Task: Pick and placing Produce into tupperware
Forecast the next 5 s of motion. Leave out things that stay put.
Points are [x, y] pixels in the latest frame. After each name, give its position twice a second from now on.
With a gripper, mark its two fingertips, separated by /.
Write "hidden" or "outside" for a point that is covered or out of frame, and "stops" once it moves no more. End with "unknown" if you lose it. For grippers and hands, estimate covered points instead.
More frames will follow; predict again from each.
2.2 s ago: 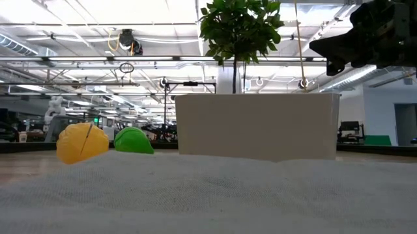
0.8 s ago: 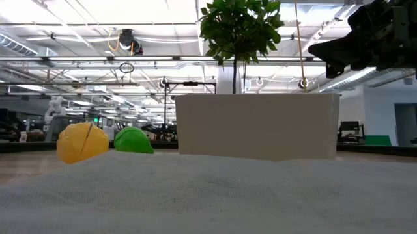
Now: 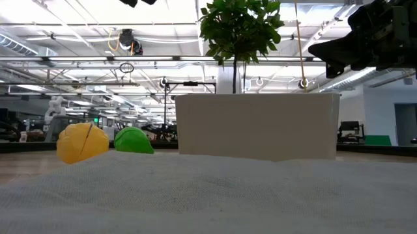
robot's left gripper: [136, 6]/[130, 3] [149, 3]/outside [161, 41]/[109, 30] [142, 91]/[81, 78] [117, 119]/[57, 103] [119, 127]/[58, 113] [116, 144]/[53, 134] [115, 154]/[51, 148] [116, 160]/[53, 157] [116, 160]/[55, 156] [107, 159]/[66, 156]

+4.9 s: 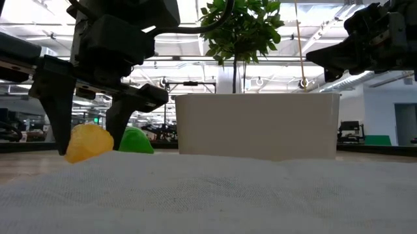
yellow toy pineapple: [88, 144] [92, 140] [114, 77] [127, 50] [164, 39] [198, 47] [227, 48] [250, 66] [272, 84] [284, 96] hidden
robot's left gripper: [107, 159]/[65, 156] [114, 153]/[71, 150] [135, 86]/[103, 78] [147, 60]/[126, 50] [179, 46]/[167, 36] [214, 65]/[204, 57] [239, 34]/[233, 22] [270, 59]/[264, 50] [287, 85]/[278, 79] [299, 102]/[290, 98] [302, 118]/[293, 117]

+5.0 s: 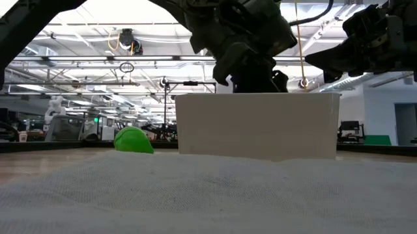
robot's left gripper: [302, 118]/[293, 117] [296, 126]/[282, 129] [295, 127]/[275, 134] [293, 131]/[272, 139] [293, 140]/[270, 150] [296, 137]/[274, 147] [298, 137]/[270, 149] [293, 127]/[267, 139] [289, 115]/[271, 125] [280, 120]/[279, 121] [278, 119]/[278, 120]

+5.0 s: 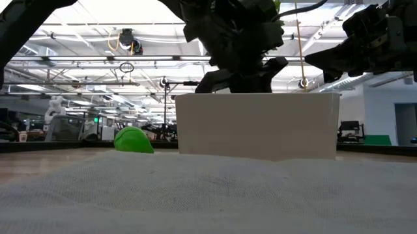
robot's left gripper: [278, 119]/[278, 120] [251, 61]/[251, 61] [221, 9]/[221, 9] outside outside outside outside [121, 24]/[121, 24] [124, 44]/[124, 43] [118, 39]/[118, 39] [126, 36]/[126, 36]

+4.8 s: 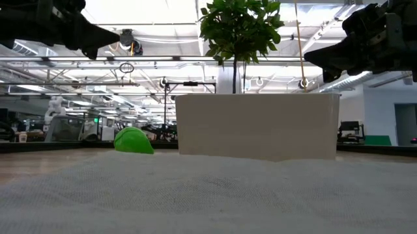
robot's left gripper: [121, 39]/[120, 39] [137, 29]/[137, 29] outside outside outside [153, 21]/[153, 21] [148, 29]/[147, 24] [145, 46]/[141, 30] [140, 64]/[140, 49] [144, 85]/[145, 74] [134, 111]/[136, 105]

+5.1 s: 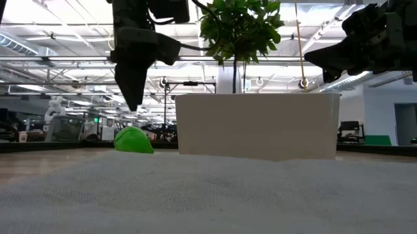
green toy pear: [133, 142] [133, 142] [133, 142] [133, 142] [133, 142] [133, 142] [133, 142] [129, 141] [137, 116] [149, 77] [145, 49]
robot's left gripper: [135, 113]/[139, 107] [138, 116]/[144, 106] [141, 115]/[147, 107] [139, 134]/[144, 132] [136, 148]/[137, 152] [138, 148]/[139, 151] [138, 148]/[138, 150] [134, 146]/[133, 148] [143, 118]/[141, 120] [153, 83]/[153, 81] [148, 46]/[149, 36]

